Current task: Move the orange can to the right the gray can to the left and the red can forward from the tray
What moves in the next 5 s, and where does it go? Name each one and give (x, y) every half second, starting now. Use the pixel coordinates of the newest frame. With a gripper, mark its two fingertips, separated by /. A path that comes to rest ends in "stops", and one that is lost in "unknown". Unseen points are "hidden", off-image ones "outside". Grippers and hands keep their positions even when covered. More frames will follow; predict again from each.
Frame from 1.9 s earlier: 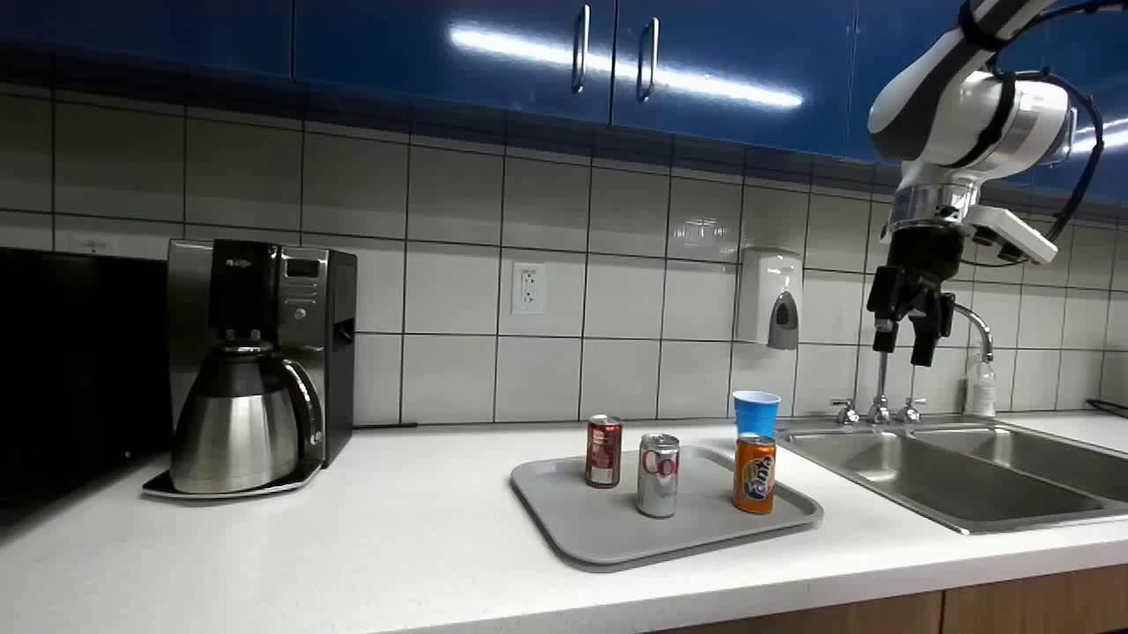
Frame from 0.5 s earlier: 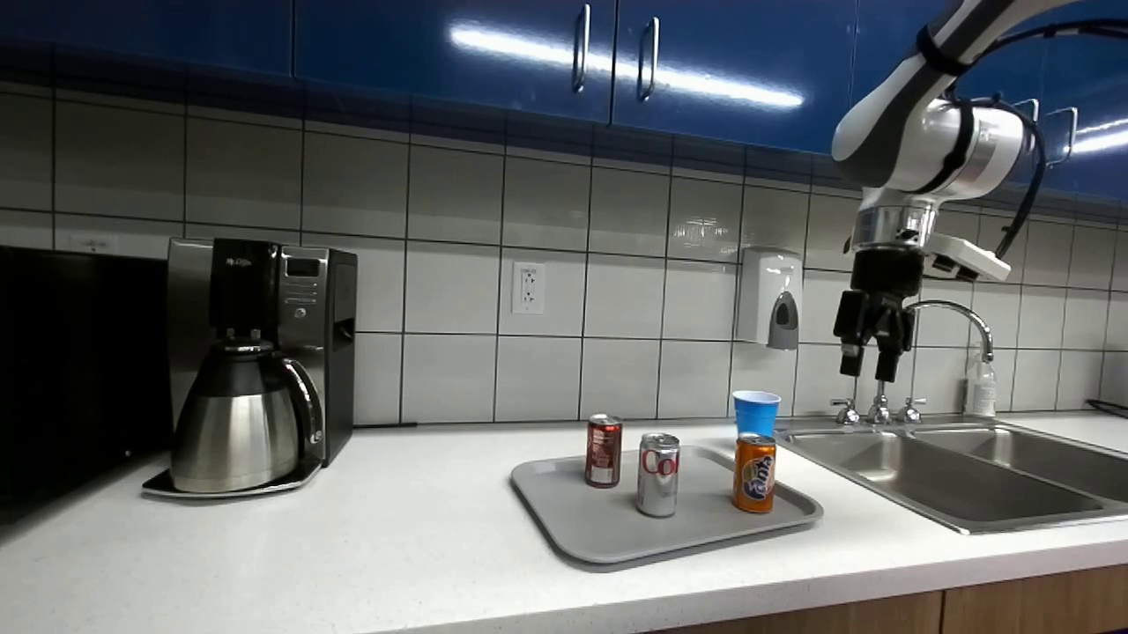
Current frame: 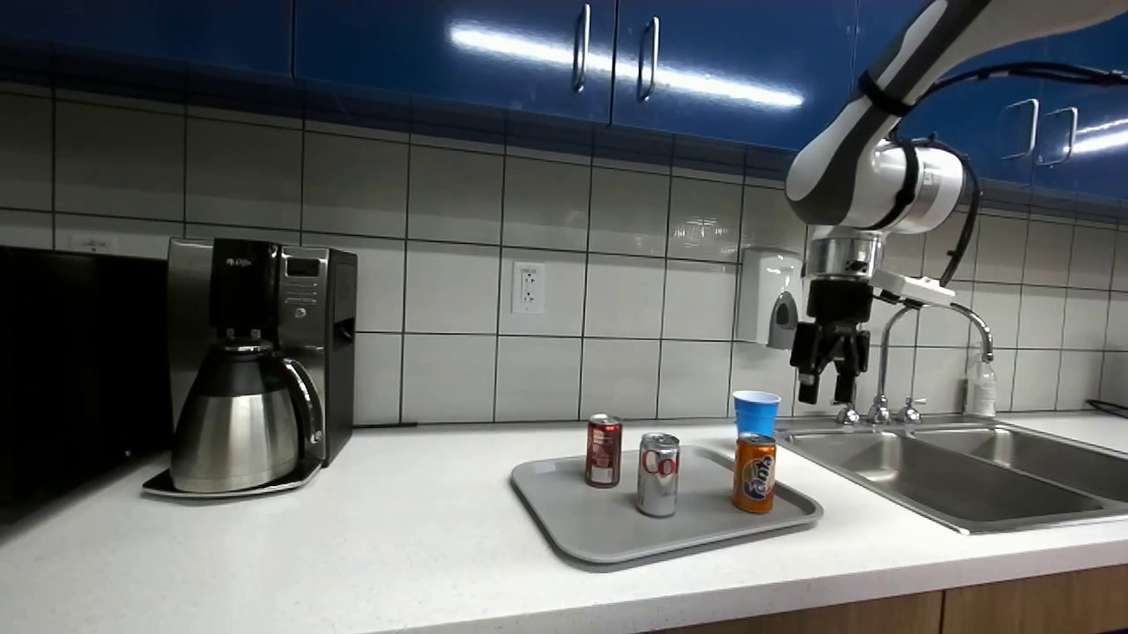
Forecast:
orange Fanta can: (754, 475) (754, 475) (754, 475) (754, 475) (754, 475) (754, 475) (754, 475) (777, 454) (820, 435) (854, 441) (858, 462)
gripper: (840, 402)/(811, 404) (802, 425)/(768, 432) (785, 436)/(751, 448) (781, 446)/(746, 458) (779, 453)/(745, 465) (772, 458)/(738, 471) (766, 467)/(743, 475) (786, 451)/(761, 457) (833, 429)/(807, 434) (868, 437)/(842, 442) (871, 459)/(845, 463)

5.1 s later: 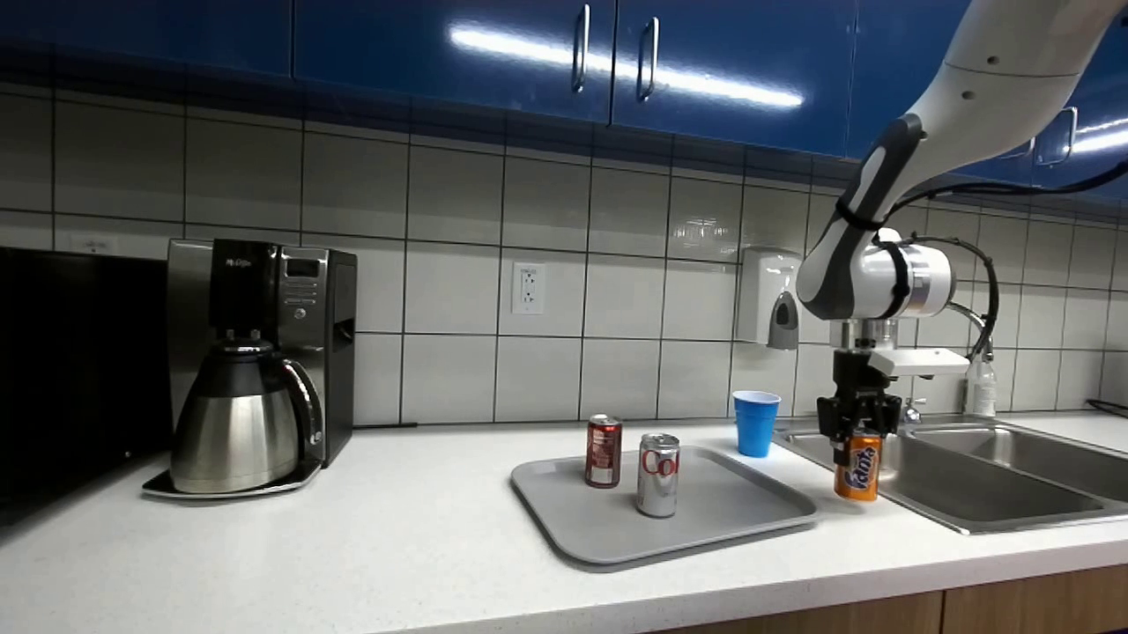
gripper: (871, 461)/(845, 465) (871, 467)/(845, 472) (878, 459)/(842, 464) (885, 409)/(850, 415) (854, 401)/(820, 406) (794, 397)/(759, 400) (738, 399)/(704, 404) (703, 403)/(669, 409) (692, 410)/(658, 417) (692, 412)/(659, 420) (691, 428)/(659, 437)

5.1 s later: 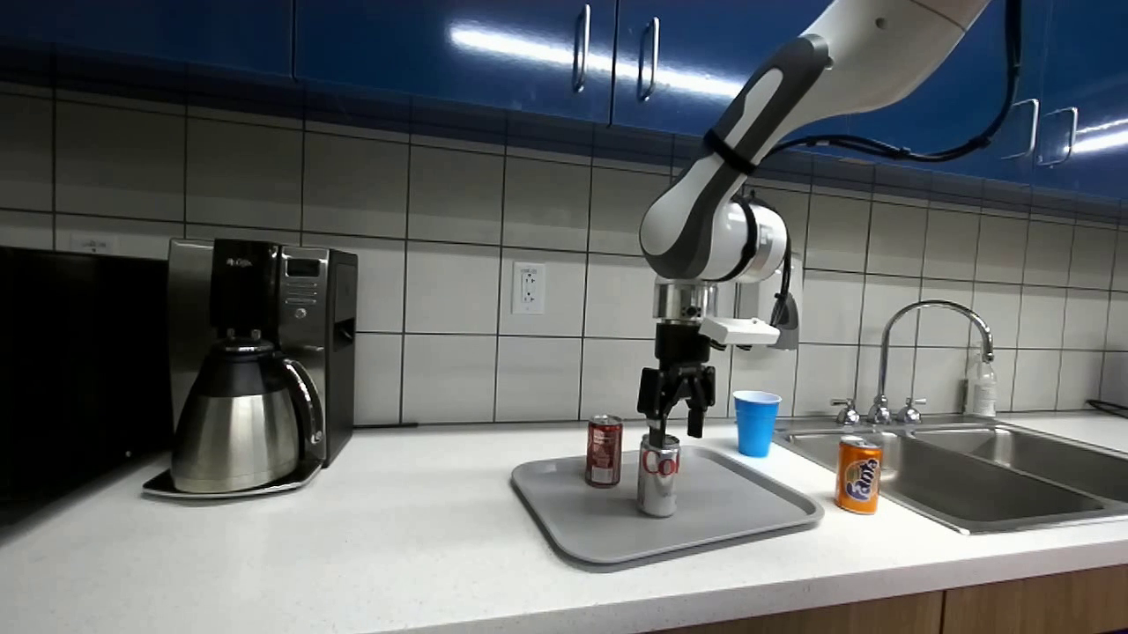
silver Diet Coke can: (657, 475) (657, 475) (657, 475) (657, 475) (657, 475) (655, 475) (641, 473) (609, 458) (575, 453) (542, 466) (522, 479)
gripper: (692, 436)/(660, 446) (684, 458)/(654, 471) (679, 455)/(649, 470) (677, 458)/(647, 474) (675, 462)/(647, 477) (671, 468)/(650, 479) (655, 465)/(634, 477) (624, 448)/(604, 460) (588, 447)/(570, 459) (554, 454)/(537, 467) (533, 469)/(519, 483)

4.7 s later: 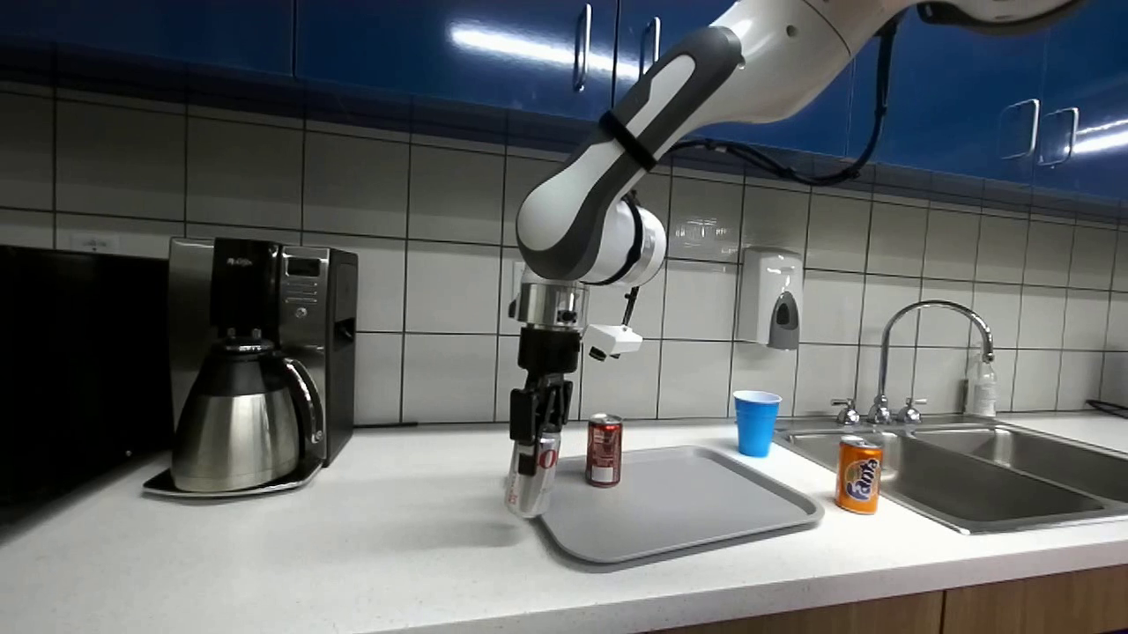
silver Diet Coke can: (532, 472) (517, 482) (515, 486) stops
gripper: (545, 460)/(530, 473) (529, 470)/(516, 485) (527, 471)/(516, 487) (525, 480)/(514, 496) (526, 476)/(513, 497) (525, 452)/(510, 474) (528, 409)/(512, 428) (556, 391)/(535, 402) (602, 391)/(578, 401) (628, 393)/(595, 401) (634, 405)/(595, 412)

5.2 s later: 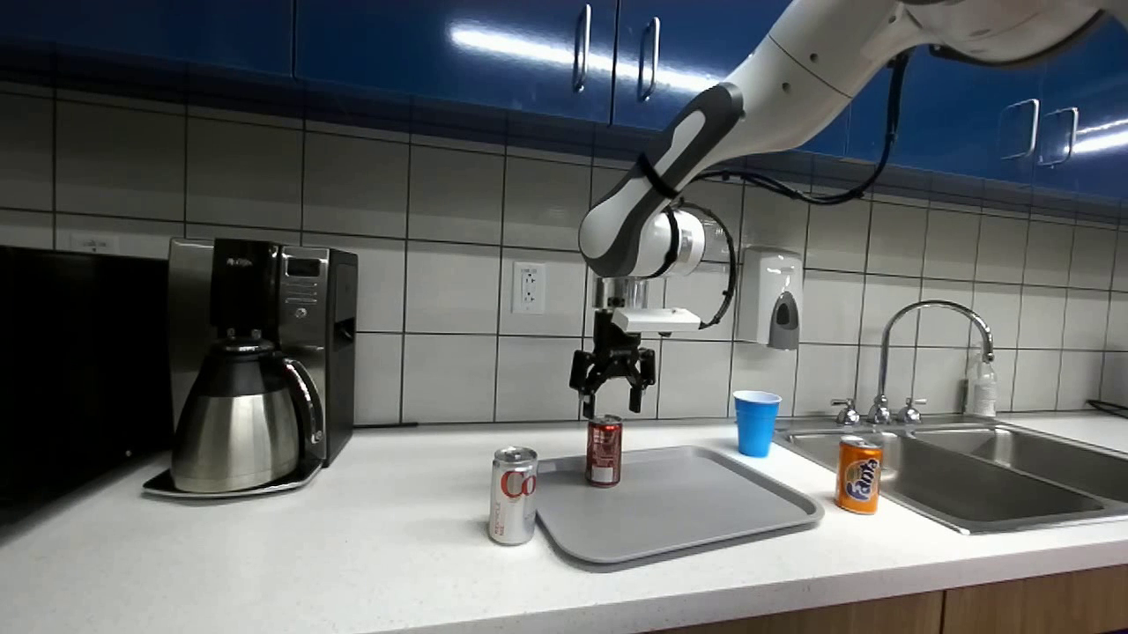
red soda can: (603, 451) (603, 451) (603, 451) (603, 451) (603, 451) (603, 449) (598, 431) (599, 415) stops
gripper: (632, 412)/(591, 419) (622, 421)/(581, 428) (621, 431)/(579, 438) (623, 442)/(581, 450) (618, 448)/(587, 453) (617, 448)/(588, 453) (610, 433)/(582, 437) (612, 412)/(585, 415) (618, 414)/(591, 417) stops

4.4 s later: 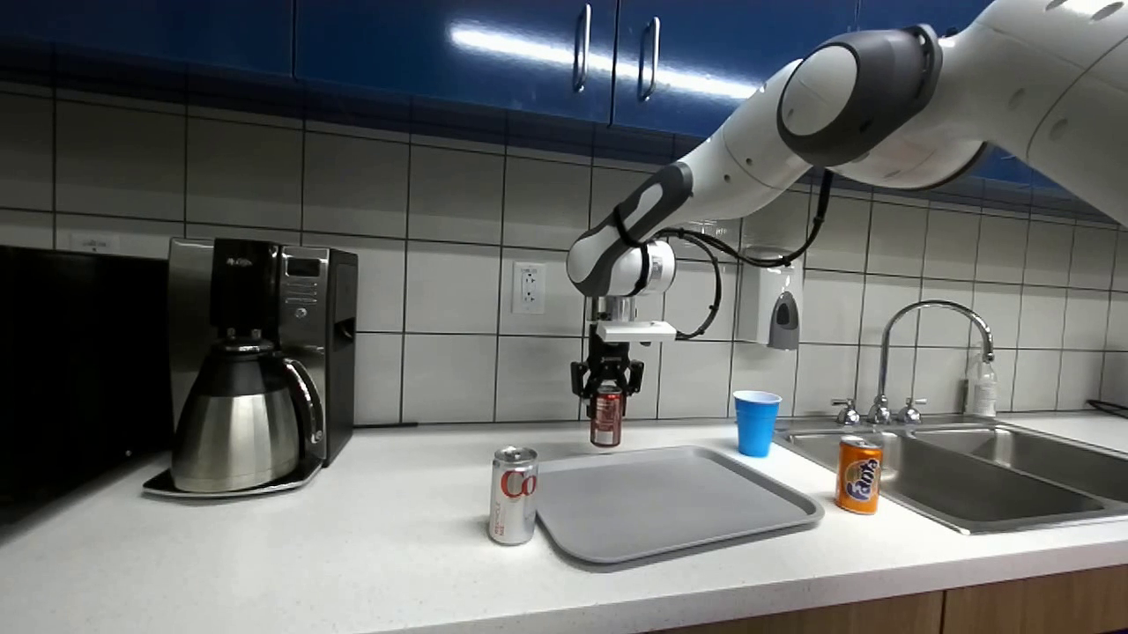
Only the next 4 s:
gripper: (620, 416)/(593, 419) (621, 418)/(594, 421) (619, 421)/(593, 424) (618, 426)/(591, 429) (622, 419)/(586, 423) (620, 403)/(582, 407) (625, 394)/(586, 398) (645, 401)/(606, 406) (679, 412)/(638, 418)

